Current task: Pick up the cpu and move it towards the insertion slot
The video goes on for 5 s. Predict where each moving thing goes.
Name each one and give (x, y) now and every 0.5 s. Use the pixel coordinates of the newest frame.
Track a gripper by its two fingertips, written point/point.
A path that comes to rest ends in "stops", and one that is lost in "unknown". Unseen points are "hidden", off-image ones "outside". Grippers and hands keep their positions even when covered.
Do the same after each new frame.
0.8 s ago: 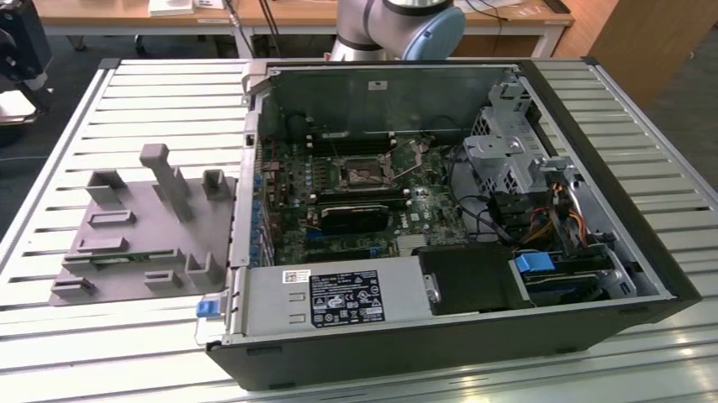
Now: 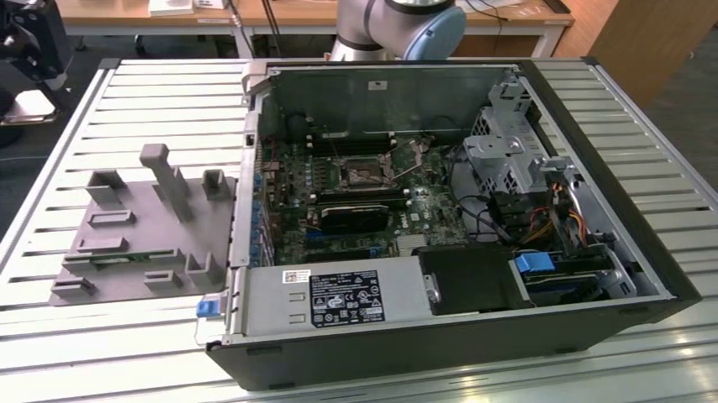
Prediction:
square CPU chip: (28, 106) (41, 106) (53, 105) (66, 105) (79, 105) (91, 105) (103, 104) (117, 104) (132, 103) (147, 103) (164, 102)
gripper: (64, 106)/(16, 110) (76, 106)/(28, 110) (87, 106)/(40, 109) (99, 105)/(52, 109) (111, 105)/(64, 109) (123, 105)/(76, 108) (135, 105)/(89, 108) (148, 104)/(102, 108) (162, 104)/(117, 107) (177, 103)/(132, 107) (193, 103)/(148, 107)

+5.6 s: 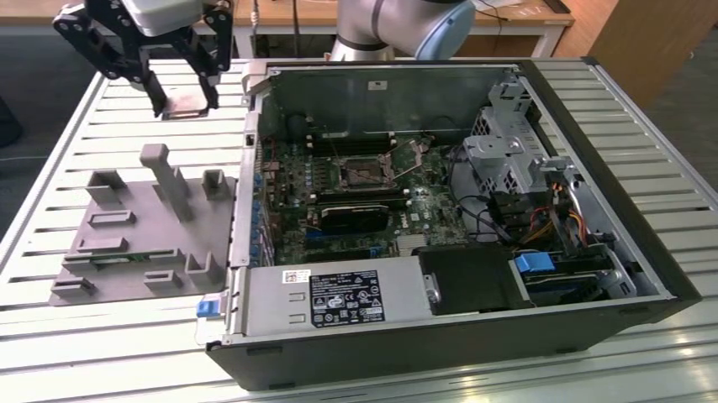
square CPU chip: (185, 102) (202, 102) (219, 101) (236, 100) (254, 99) (272, 98) (292, 98) (308, 98) (323, 98) (337, 99) (350, 101)
gripper: (214, 103)/(169, 106) (230, 102)/(186, 105) (247, 102)/(203, 105) (263, 101)/(220, 105) (280, 101)/(237, 104) (296, 100)/(254, 104) (313, 100)/(271, 103) (331, 100)/(289, 103) (347, 99)/(306, 102) (360, 100)/(319, 103) (371, 102)/(331, 105)

